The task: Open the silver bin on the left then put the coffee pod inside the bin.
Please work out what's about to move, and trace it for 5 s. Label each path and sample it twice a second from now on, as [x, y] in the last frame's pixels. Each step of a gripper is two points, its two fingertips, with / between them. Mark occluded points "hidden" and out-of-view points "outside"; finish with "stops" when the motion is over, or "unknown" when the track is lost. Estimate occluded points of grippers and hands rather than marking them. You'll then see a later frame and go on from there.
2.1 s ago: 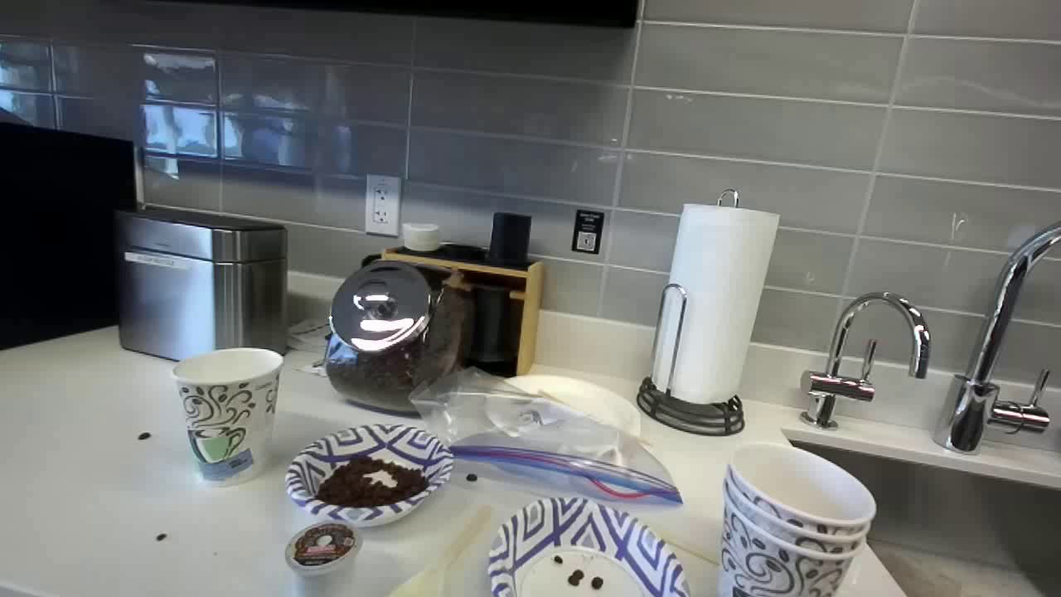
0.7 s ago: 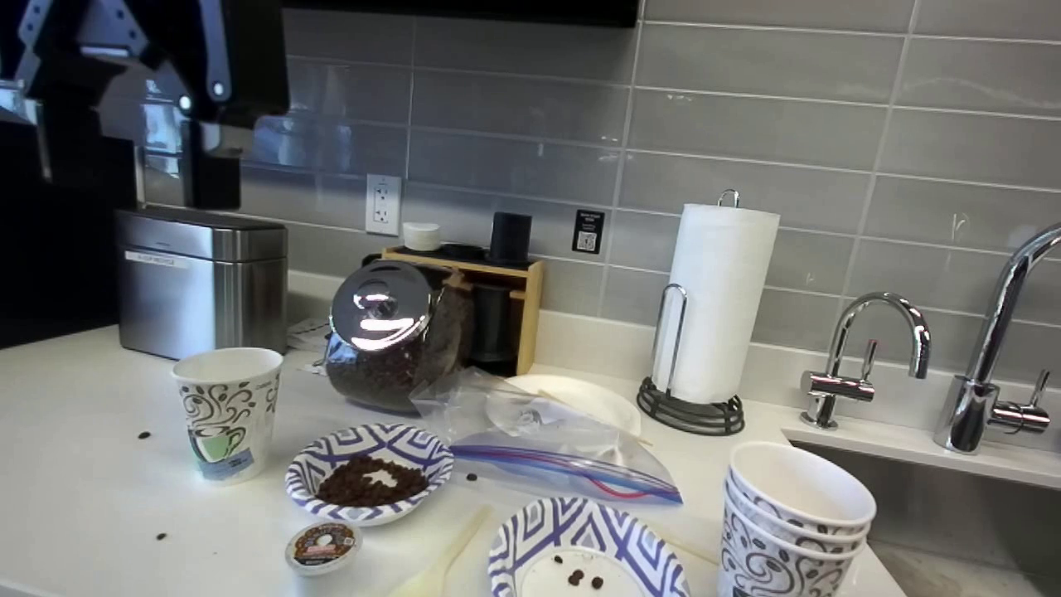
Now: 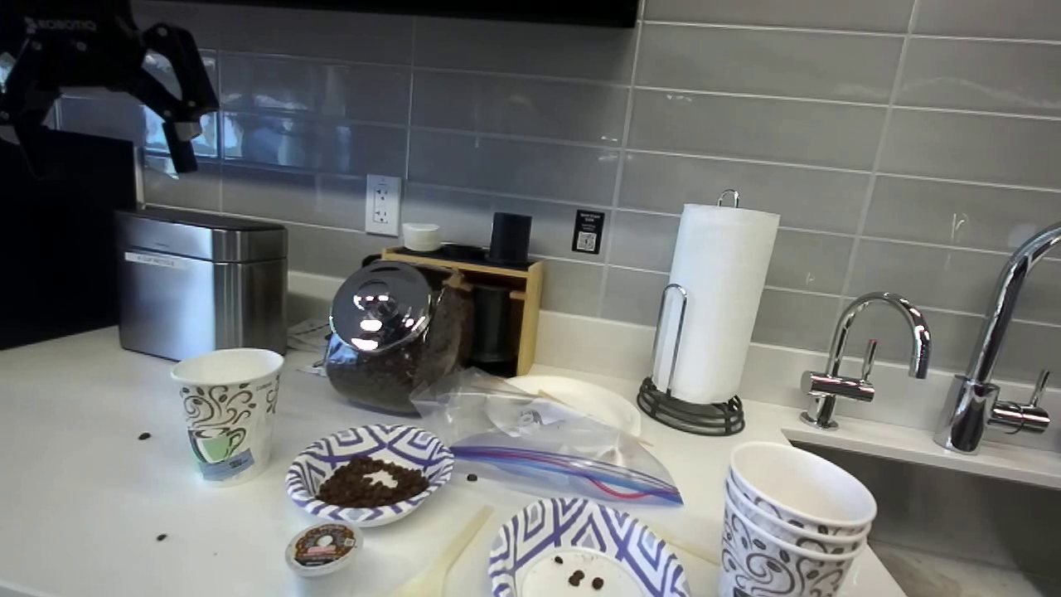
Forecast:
gripper: [185, 172]/[58, 177] [190, 173]/[65, 177] [180, 223]/[69, 235] [196, 205]/[105, 225] [197, 209]/[108, 230] [195, 213]/[113, 236] [200, 197]/[126, 223] [205, 198]/[138, 225] [209, 200]/[146, 228] [213, 198]/[152, 226] [216, 198]/[156, 226]

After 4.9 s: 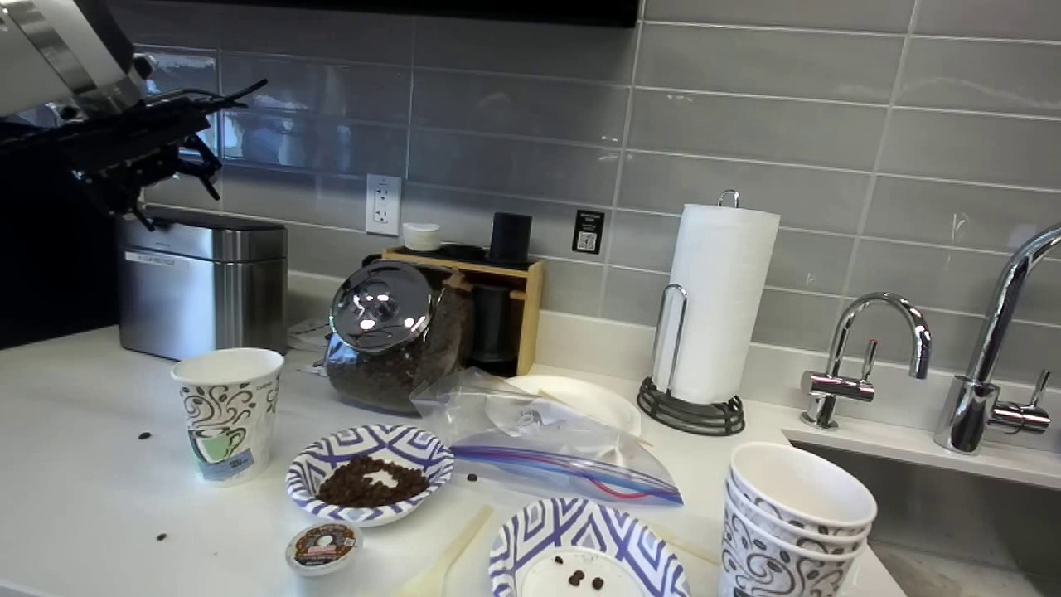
silver bin lid: [202, 219] [202, 217] [205, 210] [208, 202] [212, 196] [225, 194] [237, 193] stops
gripper: [215, 199]/[155, 227] [218, 197]/[158, 226] [225, 190]/[168, 219] [237, 177]/[182, 206] [257, 152]/[207, 183] [269, 134]/[224, 165] [279, 132]/[236, 164] [284, 131]/[243, 162] [283, 129]/[241, 159] [278, 131]/[229, 157] [261, 138]/[202, 156]

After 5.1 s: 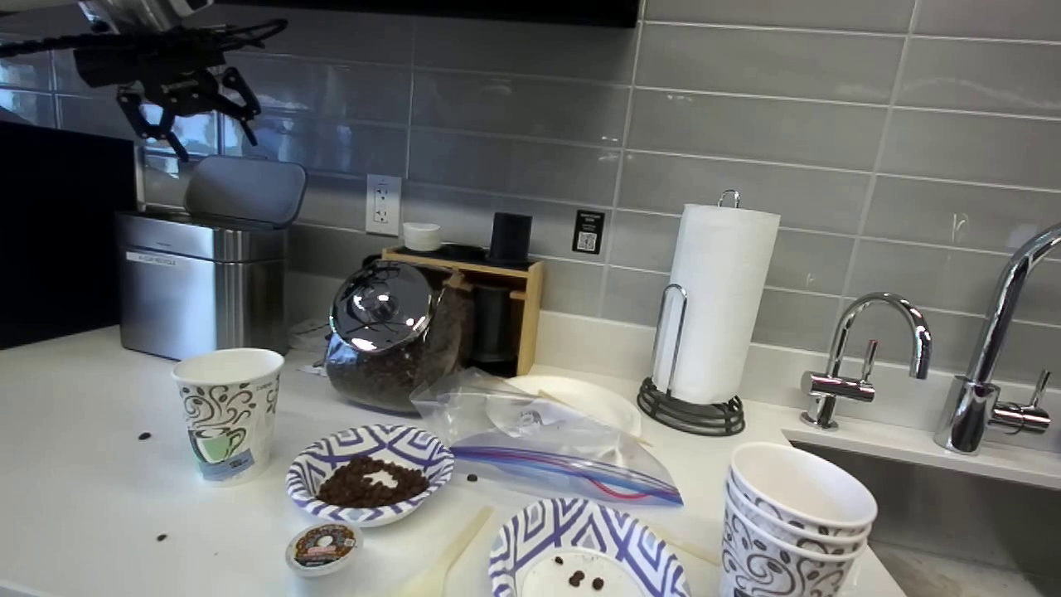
gripper: [253, 145]/[190, 159] [216, 165]/[139, 168] [229, 188]/[149, 188] [246, 242]/[171, 237] [245, 257]/[172, 251] [270, 290]/[214, 282] [282, 355]/[237, 334] [291, 448]/[262, 392] [349, 481]/[314, 413] [319, 593]/[290, 500] [341, 588]/[302, 504]

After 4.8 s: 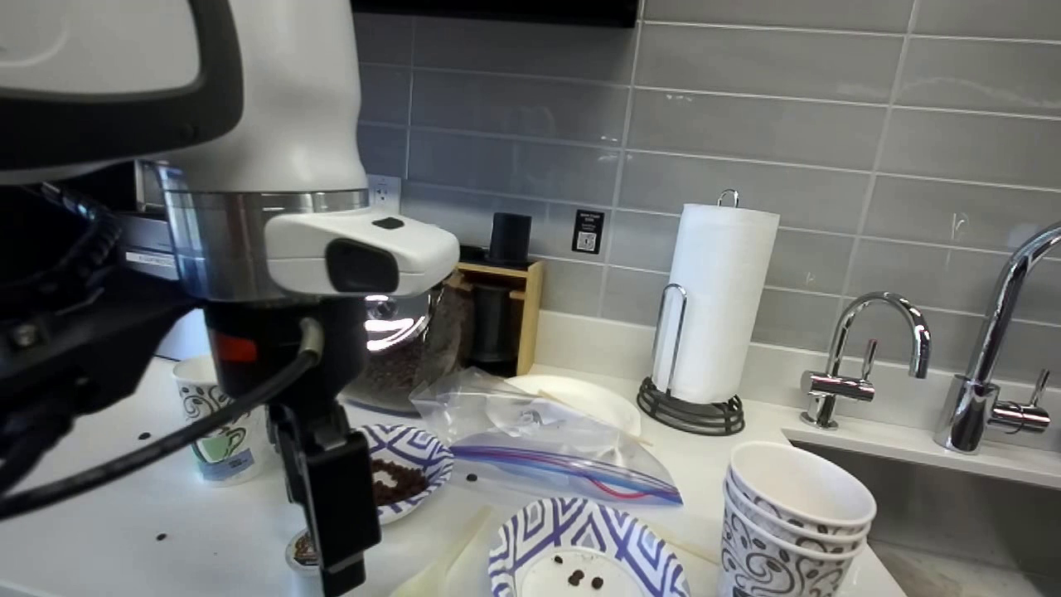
white coffee pod: [323, 561] [323, 561] [323, 561] [323, 561] [323, 561] [323, 561] [324, 558] [324, 539] [316, 488] [297, 363] [277, 260]
gripper: [343, 586]/[306, 500] outside/[291, 517] [341, 595]/[293, 517] [341, 594]/[287, 521] [353, 584]/[294, 517] [353, 586]/[297, 526] [347, 580]/[312, 543] [353, 563]/[317, 527] [340, 506]/[302, 474] [326, 370]/[285, 350] [313, 250]/[270, 241]

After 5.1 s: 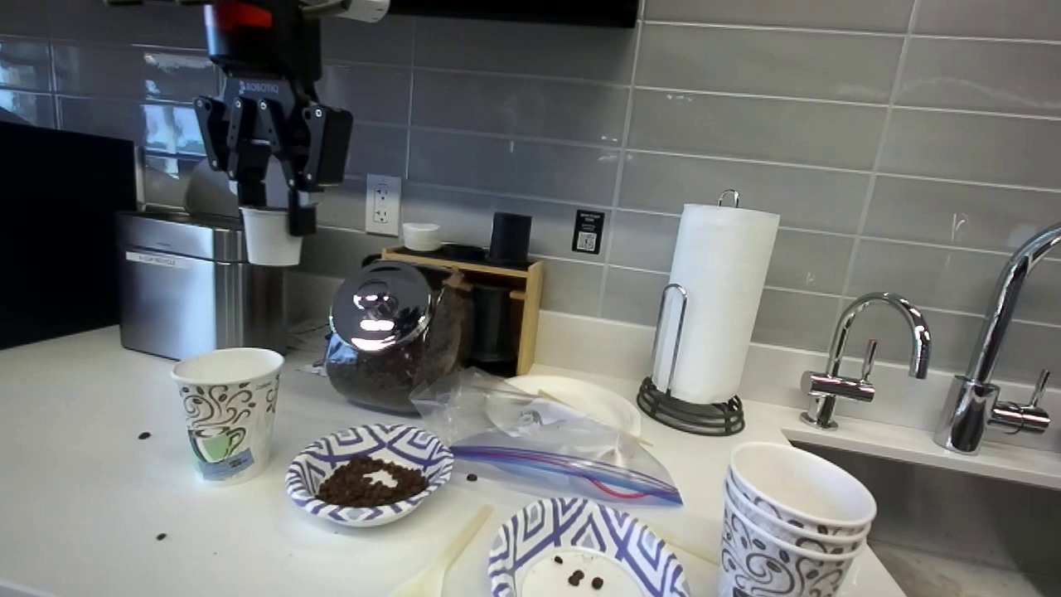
white coffee pod: [272, 235] [259, 216] [247, 196] [235, 177] [231, 175] [224, 173] [211, 175] hidden hidden hidden hidden
gripper: [301, 235]/[257, 227] [272, 193]/[228, 189] [273, 176]/[229, 173] [258, 176]/[215, 173] [254, 173]/[212, 167] [248, 176]/[208, 169] [234, 179]/[194, 171] [234, 176]/[172, 163] [229, 181]/[156, 165] [217, 184]/[140, 164] [193, 178]/[112, 154]

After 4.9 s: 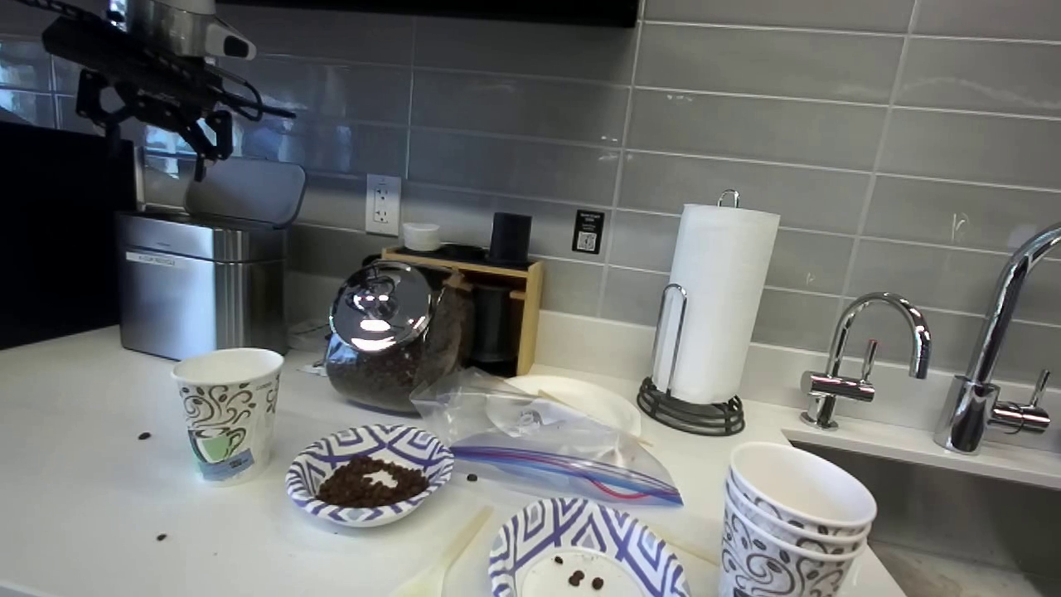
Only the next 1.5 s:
gripper: [199, 180]/[119, 157] [187, 180]/[108, 158] [173, 180]/[95, 158] [173, 152]/[94, 130]

